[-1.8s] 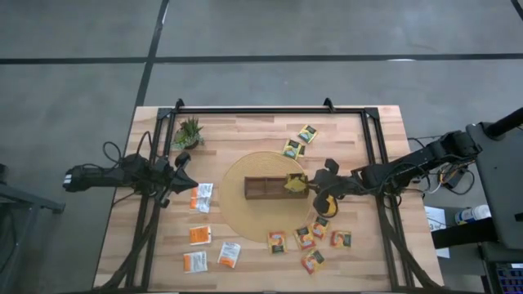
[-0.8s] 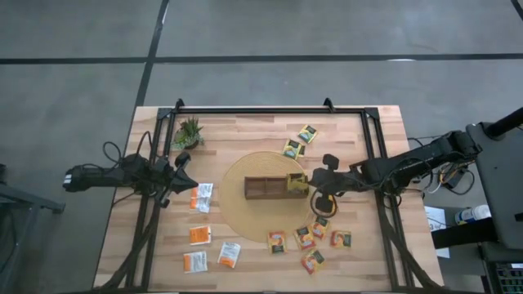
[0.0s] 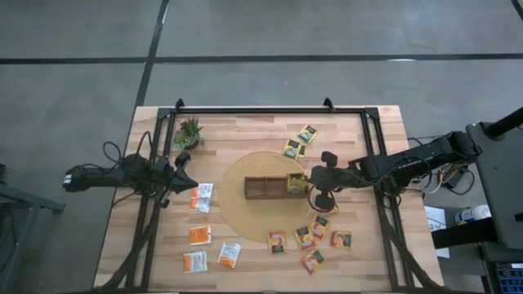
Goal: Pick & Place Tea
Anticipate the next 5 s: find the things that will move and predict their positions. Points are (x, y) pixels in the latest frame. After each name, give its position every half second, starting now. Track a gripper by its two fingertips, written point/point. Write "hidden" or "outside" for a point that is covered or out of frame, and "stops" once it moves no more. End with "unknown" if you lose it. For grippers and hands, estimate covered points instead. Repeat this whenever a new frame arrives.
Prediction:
robot's right gripper: (308, 182)/(308, 182) (308, 182)/(308, 182) (306, 185)/(307, 178) (310, 143)/(314, 138) (312, 124)/(317, 119) (314, 119)/(319, 117) (303, 131)/(307, 129) (302, 140)/(306, 137) (303, 142)/(307, 139) (306, 142)/(306, 142) (310, 139)/(310, 139)

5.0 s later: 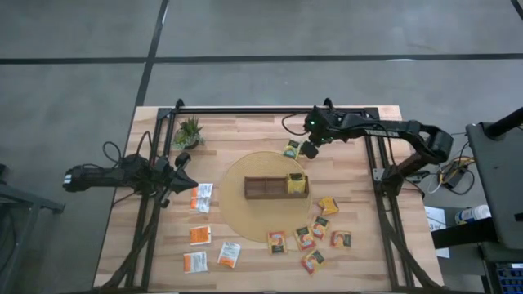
yellow-green tea packet: hidden hidden hidden hidden (310, 139) (311, 138) (312, 138) (312, 139) (307, 149) (300, 165) (292, 181)
robot's right gripper: (310, 139)/(310, 139) (314, 137)/(314, 137) (313, 139)/(317, 134) (310, 143)/(319, 132) (309, 146)/(319, 136) (310, 148)/(318, 140) (317, 144)/(317, 143) (314, 144)/(314, 144) (313, 158)/(313, 158) (308, 180)/(308, 180) (297, 188)/(297, 188)

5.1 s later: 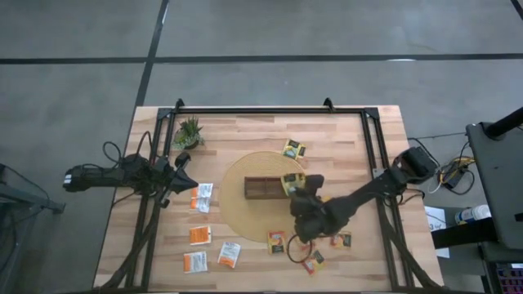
robot's right gripper: (295, 189)/(295, 188) (301, 183)/(301, 183) (301, 184)/(302, 180) (300, 187)/(304, 178) (300, 192)/(305, 178) (301, 187)/(307, 174) (308, 180)/(314, 168) (292, 189)/(291, 175) (289, 195)/(282, 182) (287, 196)/(280, 185) (286, 196)/(278, 187)

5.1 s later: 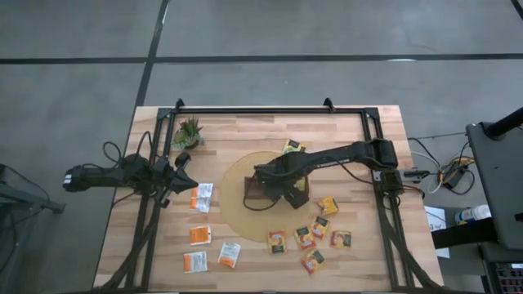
yellow-green tea packet: hidden hidden hidden (296, 199) (301, 206) (301, 206) (300, 205) (300, 205) (299, 205) (302, 206) (304, 207)
robot's right gripper: (286, 196)/(279, 187) (287, 192)/(284, 188) (288, 190)/(288, 190) (297, 191)/(297, 191) (310, 207)/(310, 206) (303, 199)/(303, 199) (308, 206)/(308, 204) (308, 214)/(306, 203) (307, 211)/(305, 203) (309, 208)/(309, 208) (306, 197)/(306, 196)

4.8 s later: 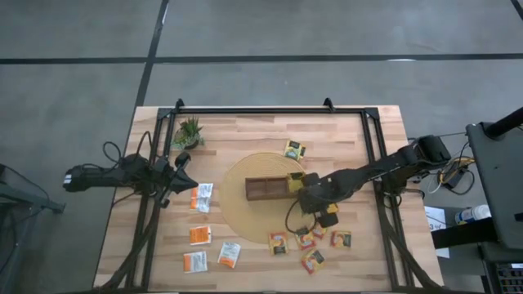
robot's right gripper: (310, 206)/(310, 206) (304, 186)/(304, 186) (309, 177)/(309, 177) (306, 180)/(306, 180) (307, 179)/(307, 179) (307, 176)/(307, 175) (309, 178)/(305, 172) (313, 179)/(312, 169) (310, 192)/(311, 183) (316, 194)/(320, 187) (308, 192)/(313, 188)

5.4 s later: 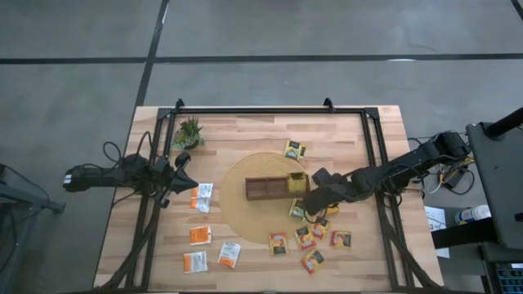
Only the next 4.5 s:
yellow-green tea packet: (299, 209) (299, 209) (299, 209) (299, 209) (297, 209) (293, 210) (289, 211) (288, 208) (292, 199) (295, 190)
robot's right gripper: (306, 197)/(311, 193) (306, 198)/(311, 195) (307, 203)/(311, 201) (308, 207)/(312, 205) (306, 206)/(310, 204) (303, 208)/(306, 206) (304, 208)/(304, 208) (287, 204)/(287, 204) (297, 191)/(297, 191) (300, 183)/(300, 183)

